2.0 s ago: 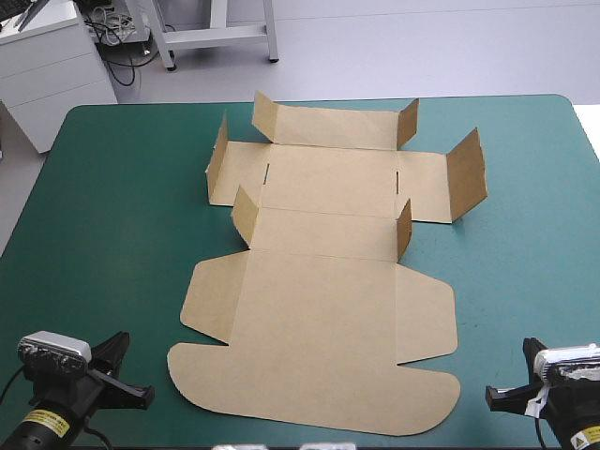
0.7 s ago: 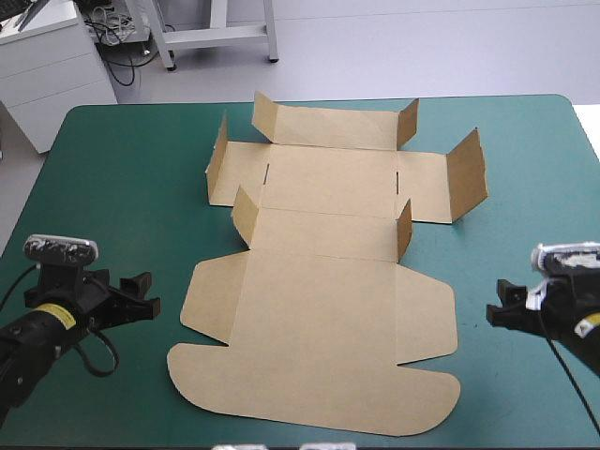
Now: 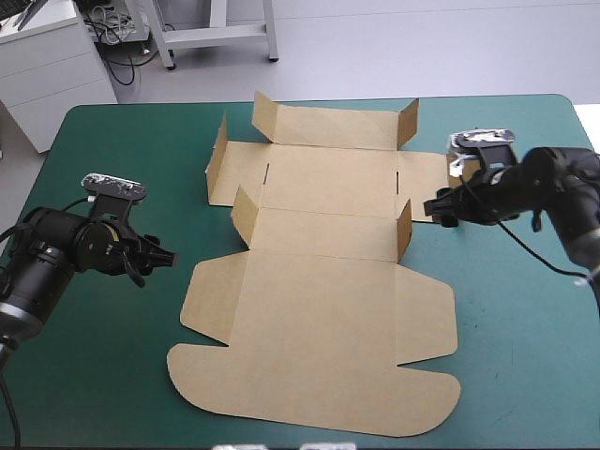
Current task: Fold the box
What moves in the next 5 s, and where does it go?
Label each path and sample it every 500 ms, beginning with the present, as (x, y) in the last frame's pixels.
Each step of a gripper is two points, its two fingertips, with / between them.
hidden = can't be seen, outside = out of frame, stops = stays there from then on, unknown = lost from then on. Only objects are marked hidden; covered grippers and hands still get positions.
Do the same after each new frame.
brown cardboard box: (326, 277) (326, 277) (333, 274) (344, 268) (355, 271) (360, 287) (360, 296) stops
left gripper: (154, 239)/(159, 259) (118, 242)/(121, 266) (106, 244)/(107, 270) (106, 247)/(107, 274) (107, 251)/(107, 279) (108, 253)/(107, 281) (109, 256)/(108, 284) (94, 262)/(92, 295) (95, 277)/(102, 309) (112, 300)/(119, 330) (127, 309)/(131, 336)
right gripper: (445, 224)/(442, 192) (408, 223)/(421, 209) (394, 217)/(409, 211) (397, 205)/(405, 201) (374, 198)/(376, 193) (355, 203)/(355, 197) (349, 203)/(360, 192) (385, 188)/(405, 186) (427, 212)/(434, 188) (460, 291)/(470, 250) (479, 358)/(491, 308)

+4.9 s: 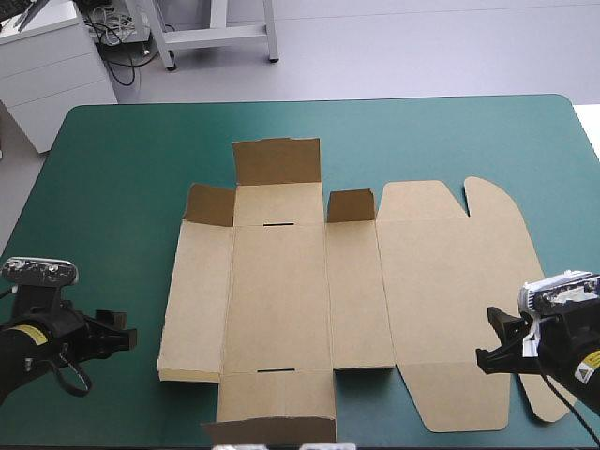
brown cardboard box: (360, 296) (360, 296) (360, 296) (368, 294) (363, 292) (345, 290) (326, 287) (326, 295) (342, 307) (343, 313) (347, 318)
left gripper: (123, 314)/(127, 341) (150, 286)/(152, 312) (188, 327)/(176, 336) (213, 327)/(207, 334) (222, 307)/(219, 312) (213, 265)/(210, 268) (204, 222)/(201, 224) (247, 193)/(244, 191) (281, 190)/(280, 186) (280, 199)/(280, 194) (281, 210)/(281, 205)
right gripper: (479, 358)/(491, 309) (478, 354)/(490, 304) (479, 351)/(490, 300) (479, 349)/(490, 297) (479, 348)/(490, 296) (479, 348)/(489, 297) (478, 348)/(489, 297) (478, 348)/(489, 296) (502, 336)/(527, 291) (506, 292)/(532, 250) (489, 218)/(514, 185)

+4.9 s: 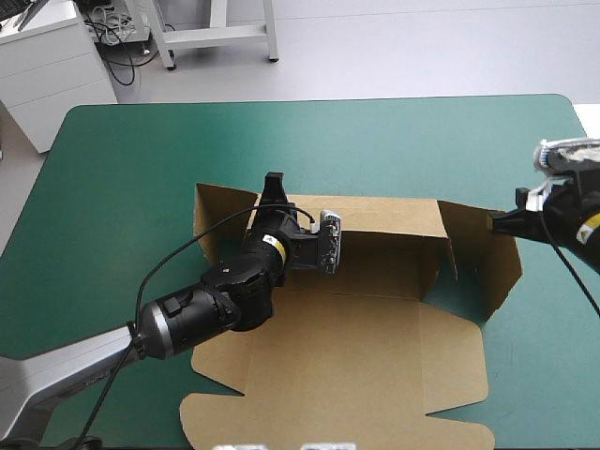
brown cardboard box: (347, 318) (347, 318) (347, 316) (341, 309) (337, 306) (328, 309) (323, 309) (322, 309) (319, 309) stops
left gripper: (281, 210)/(281, 205) (279, 210)/(279, 205) (279, 206)/(279, 201) (277, 196)/(277, 192) (277, 191)/(277, 187) (277, 191)/(277, 187) (276, 191)/(276, 186) (275, 190)/(275, 185) (271, 189)/(271, 184) (262, 186)/(262, 181) (262, 185)/(262, 181)
right gripper: (493, 225)/(519, 191) (467, 179)/(489, 153) (489, 170)/(491, 151) (475, 177)/(478, 168) (464, 189)/(469, 184) (451, 204)/(453, 197) (439, 234)/(439, 228) (421, 257)/(419, 250) (403, 258)/(401, 250) (388, 240)/(384, 230) (392, 246)/(385, 232)

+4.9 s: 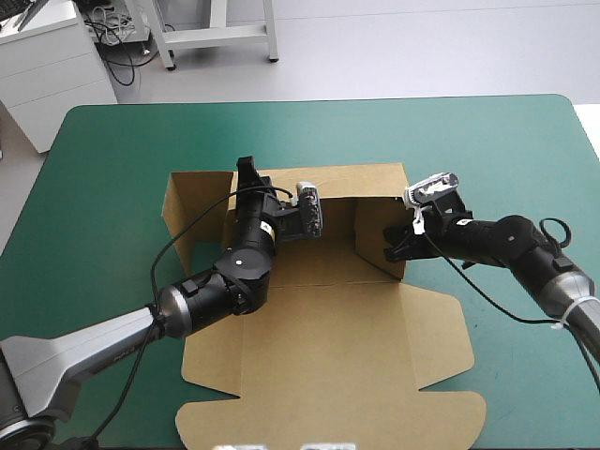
brown cardboard box: (316, 307) (312, 306) (319, 309) (323, 308) (324, 308) (329, 305) (351, 306) (358, 305) (362, 302) (360, 294) (358, 286)
left gripper: (262, 186)/(262, 181) (260, 184)/(260, 179) (282, 214)/(282, 172) (299, 245)/(301, 185) (228, 152)/(168, 112) (81, 186)/(76, 158) (85, 223)/(81, 197) (84, 226)/(80, 200) stops
right gripper: (392, 248)/(383, 233) (395, 234)/(391, 226) (393, 231)/(390, 224) (394, 228)/(391, 220) (395, 227)/(393, 220) (399, 222)/(398, 215) (413, 224)/(414, 217) (422, 219)/(425, 214) (426, 211)/(433, 208) (414, 190)/(424, 188) (402, 169)/(415, 167)

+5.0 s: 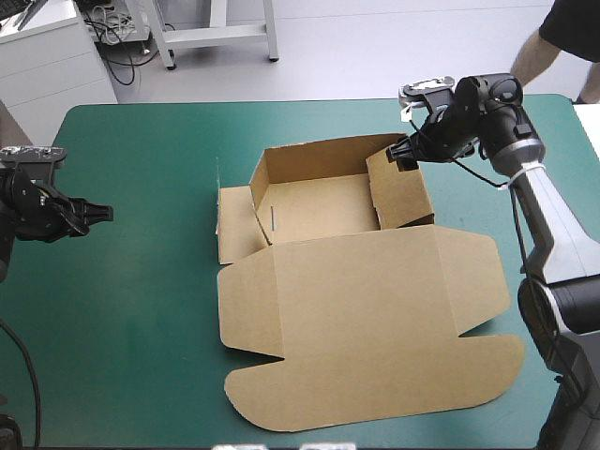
brown cardboard box: (358, 286) (358, 286) (361, 287) (365, 287) (366, 275) (372, 240) (364, 247) (341, 246) (353, 247) (362, 248) (362, 246)
left gripper: (83, 230)/(80, 202) (84, 230)/(81, 202) (85, 230)/(81, 202) (85, 230)/(82, 202) (85, 228)/(82, 200) (87, 226)/(84, 198) (127, 211)/(124, 184) (182, 195)/(180, 188) (220, 166)/(219, 159) (251, 148)/(249, 140) (257, 155)/(261, 145)
right gripper: (402, 169)/(415, 167) (400, 175)/(415, 172) (403, 183)/(414, 180) (407, 190)/(414, 187) (416, 171)/(423, 168) (437, 140)/(444, 137) (444, 150)/(452, 148) (428, 150)/(438, 148) (428, 151)/(438, 149) stops

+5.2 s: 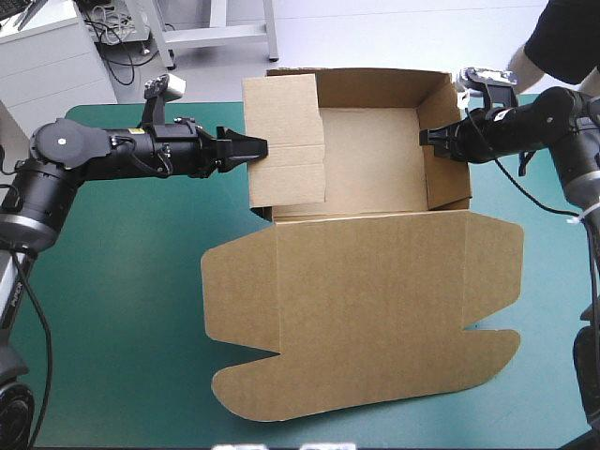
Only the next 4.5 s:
brown cardboard box: (364, 243) (365, 244) (356, 253) (340, 256) (342, 264) (333, 277) (324, 293) (323, 294) (321, 295) (318, 295)
left gripper: (258, 157)/(267, 146) (271, 163)/(291, 151) (274, 168)/(288, 166) (256, 160)/(262, 159) (255, 167)/(262, 167) (253, 180)/(259, 180) (248, 196)/(255, 196) (247, 198)/(254, 198) (242, 185)/(252, 187) (237, 170)/(249, 174)
right gripper: (435, 155)/(444, 153) (438, 157)/(448, 155) (433, 165)/(442, 163) (426, 173)/(434, 171) (427, 180)/(435, 178) (413, 190)/(419, 188) (399, 203)/(406, 201) (397, 204)/(404, 202) (391, 191)/(402, 188) (383, 175)/(400, 171)

